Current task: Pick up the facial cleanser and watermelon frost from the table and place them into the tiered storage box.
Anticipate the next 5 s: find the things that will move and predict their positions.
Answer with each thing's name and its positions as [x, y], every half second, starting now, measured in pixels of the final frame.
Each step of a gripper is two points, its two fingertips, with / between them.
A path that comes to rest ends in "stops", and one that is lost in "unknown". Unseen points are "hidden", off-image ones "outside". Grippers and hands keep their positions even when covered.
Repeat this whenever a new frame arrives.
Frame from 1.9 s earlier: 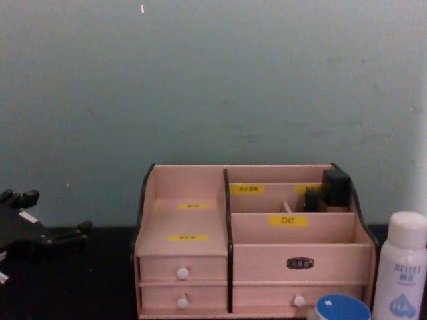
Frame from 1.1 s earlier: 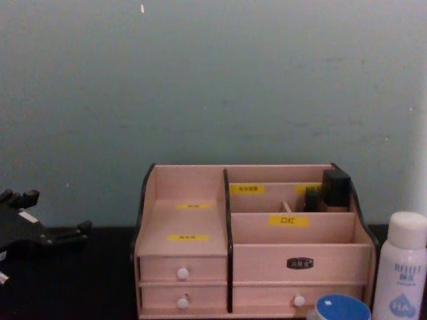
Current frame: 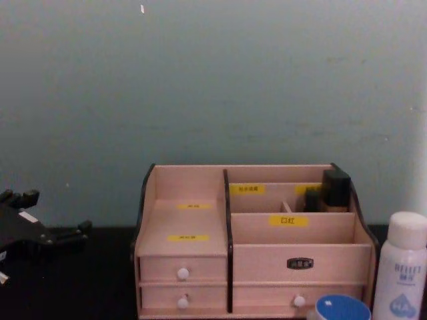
white spray bottle: [402, 280] [402, 280] [402, 280] [402, 280] [402, 280] [402, 280] [408, 273] [380, 237] [345, 195] [309, 152] [293, 152]
robot's right gripper: outside outside [407, 281]/outside [385, 275]/outside [381, 273]/outside [388, 269]/[419, 255] [394, 264]/[422, 252] [413, 187]/outside [360, 137]/[386, 128] [300, 129]/[324, 121] [272, 130]/[295, 123]

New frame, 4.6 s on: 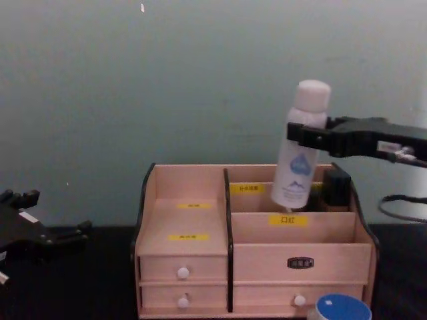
white spray bottle: [302, 144] [291, 153] [280, 163] [272, 175] [270, 189] [267, 191] stops
robot's right gripper: [291, 131]/[315, 124] [270, 132]/[293, 125] [265, 146]/[288, 139] [261, 169]/[283, 161] [259, 179]/[281, 171] [255, 180]/[286, 168] [254, 179]/[291, 165] [281, 185]/[319, 168] [323, 242]/[361, 217] outside/[384, 294] outside/[381, 306]

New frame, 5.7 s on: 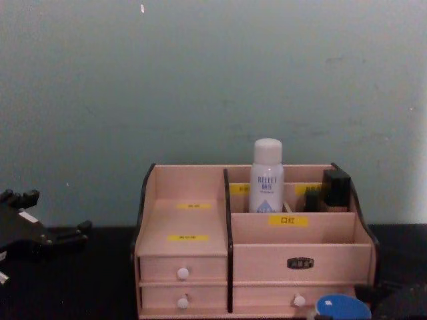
clear jar with blue lid: [340, 319] [340, 319] [342, 317] [339, 304] [335, 287] [332, 271] [284, 230] [236, 190] [205, 182] [197, 197] [196, 209]
robot's right gripper: outside/[359, 292] outside/[356, 291] outside/[355, 292] [323, 316]/[350, 294] [324, 309]/[352, 287] [309, 253]/[337, 232] [266, 197]/[294, 179] [216, 161]/[245, 147] [182, 165]/[211, 153] [177, 187]/[205, 175] [176, 197]/[204, 183]

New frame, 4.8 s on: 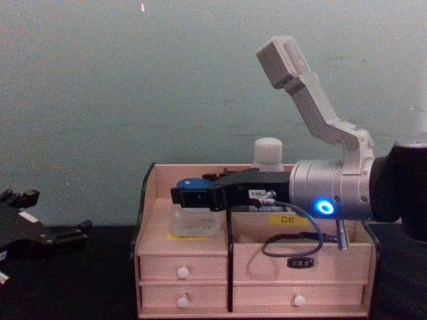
robot's right gripper: [176, 195]/[204, 182] [177, 197]/[205, 183] [172, 199]/[211, 180] [176, 170]/[216, 154] [227, 99]/[270, 88] [340, 111]/[390, 102] [400, 196]/outside [398, 248]/outside stops

